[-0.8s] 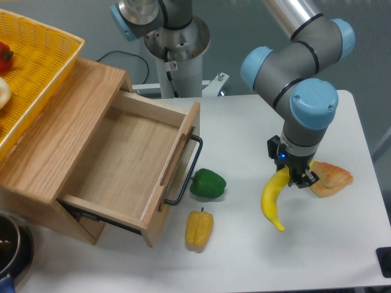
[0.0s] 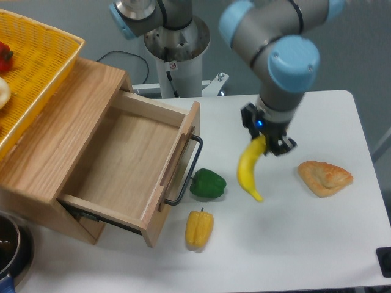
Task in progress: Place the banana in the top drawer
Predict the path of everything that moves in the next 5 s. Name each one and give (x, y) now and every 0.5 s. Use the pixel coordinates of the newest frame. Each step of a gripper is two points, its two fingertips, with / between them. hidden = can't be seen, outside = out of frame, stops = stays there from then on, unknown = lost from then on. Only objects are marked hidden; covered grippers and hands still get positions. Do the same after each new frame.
yellow banana: (252, 161) (238, 120) (227, 97) (193, 98) (148, 110) (125, 127) (116, 141) (117, 149) (120, 153) (122, 155) (129, 160)
gripper: (265, 153)/(260, 149) (238, 106)/(234, 102) (233, 85)/(228, 82) (202, 85)/(196, 82) (157, 101)/(152, 98) (130, 118)/(125, 114) (127, 132)/(121, 128) (129, 139)/(123, 136) (131, 145)/(125, 141) (132, 147)/(126, 143) (141, 148)/(134, 145)

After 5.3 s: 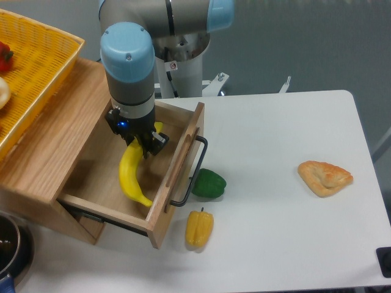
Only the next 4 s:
yellow banana: (133, 165) (134, 166) (138, 160) stops
gripper: (144, 156)/(137, 153) (144, 157)/(137, 153) (150, 159)/(131, 149) (150, 157)/(129, 146) (159, 141)/(135, 130) (189, 128)/(160, 119) (243, 162)/(212, 155) (286, 177)/(245, 166) (306, 181)/(275, 160)

